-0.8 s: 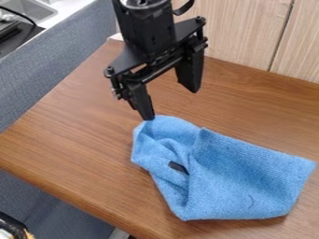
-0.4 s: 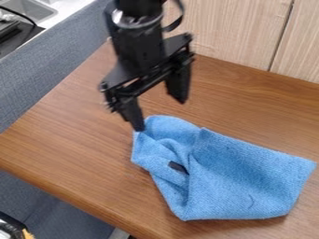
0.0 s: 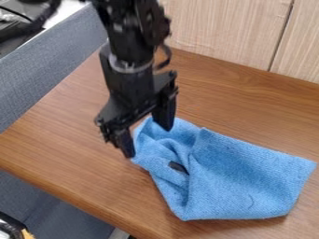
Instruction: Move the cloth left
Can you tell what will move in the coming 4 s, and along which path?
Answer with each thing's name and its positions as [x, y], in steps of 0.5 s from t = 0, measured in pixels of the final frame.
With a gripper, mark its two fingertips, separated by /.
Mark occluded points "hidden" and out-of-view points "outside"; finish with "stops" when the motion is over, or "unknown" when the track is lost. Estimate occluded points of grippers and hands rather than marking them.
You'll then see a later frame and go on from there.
blue cloth: [218, 172] [218, 172] [219, 172] [221, 166] [212, 143] [193, 118] [186, 117] stops
black robot gripper: [130, 157]/[168, 130] [134, 173]/[162, 153] [142, 171]/[156, 160] [154, 142]/[162, 135] [165, 90]/[172, 84] [161, 58]/[167, 54] [145, 78]/[152, 73] [139, 87]/[147, 80] [132, 89]/[145, 76]

